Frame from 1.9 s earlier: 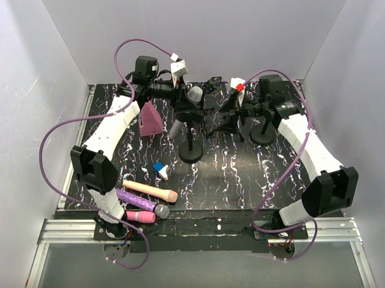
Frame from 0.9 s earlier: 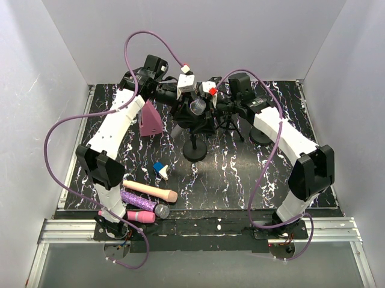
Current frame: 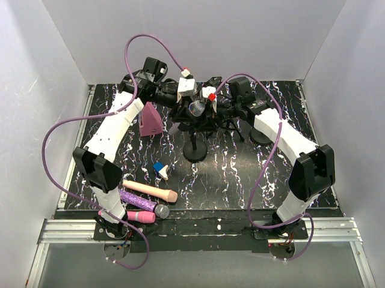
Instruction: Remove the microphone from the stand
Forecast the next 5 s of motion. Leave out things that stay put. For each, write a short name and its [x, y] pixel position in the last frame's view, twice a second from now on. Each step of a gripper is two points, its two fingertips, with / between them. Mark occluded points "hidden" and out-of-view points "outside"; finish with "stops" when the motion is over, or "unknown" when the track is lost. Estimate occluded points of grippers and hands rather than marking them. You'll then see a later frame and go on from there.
silver microphone: [185, 119] [188, 113] [190, 108] [191, 96] [186, 63] [165, 108] [148, 164] [146, 175] stops
black round-base microphone stand: [194, 139] [193, 138] [192, 139] [192, 142] [194, 144] stops
robot's left gripper: [198, 111]/[197, 121] [197, 99]/[199, 108] [190, 104]/[192, 114] [196, 88]/[198, 97] [188, 40]/[193, 53] [167, 104]/[169, 115] [156, 163]/[153, 172] [157, 175]/[154, 182] [161, 173]/[157, 183] [170, 147]/[171, 160] [185, 136]/[191, 147]
robot's right gripper: [195, 129]/[195, 122] [196, 125]/[196, 115] [195, 130]/[194, 120] [197, 130]/[196, 121] [198, 134]/[197, 125] [201, 137]/[202, 124] [203, 131]/[205, 117] [207, 130]/[209, 116] [207, 132]/[209, 119] [205, 134]/[207, 120] [203, 129]/[204, 116]

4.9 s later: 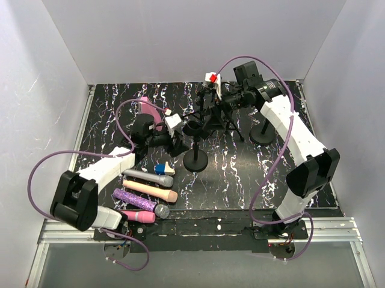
black round-base microphone stand: [195, 147] [197, 146] [196, 145] [198, 145] [193, 146] [195, 151] [194, 150] [190, 143] [187, 146] [191, 144] [199, 145]
robot's left gripper: [183, 137]/[189, 148] [193, 138]/[196, 146] [195, 144]/[198, 151] [200, 141]/[202, 144] [191, 139]/[200, 149] [200, 149]/[204, 154] [203, 143]/[206, 146] [195, 133]/[199, 136] [197, 139]/[199, 142] [195, 133]/[199, 136] [177, 120]/[193, 134]
robot's right gripper: [202, 129]/[204, 115] [199, 134]/[200, 122] [199, 133]/[200, 127] [199, 129]/[201, 125] [201, 127]/[204, 124] [204, 132]/[205, 128] [203, 131]/[204, 128] [202, 123]/[205, 122] [200, 126]/[202, 124] [201, 122]/[204, 121] [207, 123]/[211, 121]

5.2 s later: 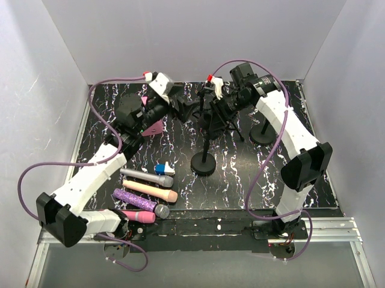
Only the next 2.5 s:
black round-base microphone stand: [204, 146] [205, 148] [205, 148] [188, 132] [187, 130] [186, 128]
robot's left gripper: [184, 88]/[200, 101] [196, 107]/[208, 114] [183, 110]/[200, 119] [140, 104]/[163, 107] [136, 106]/[161, 111] [124, 95]/[149, 100]
robot's right gripper: [210, 130]/[213, 127] [210, 133]/[213, 129] [207, 135]/[209, 131] [189, 117]/[192, 113] [196, 113]/[208, 104] [234, 85]/[257, 81]

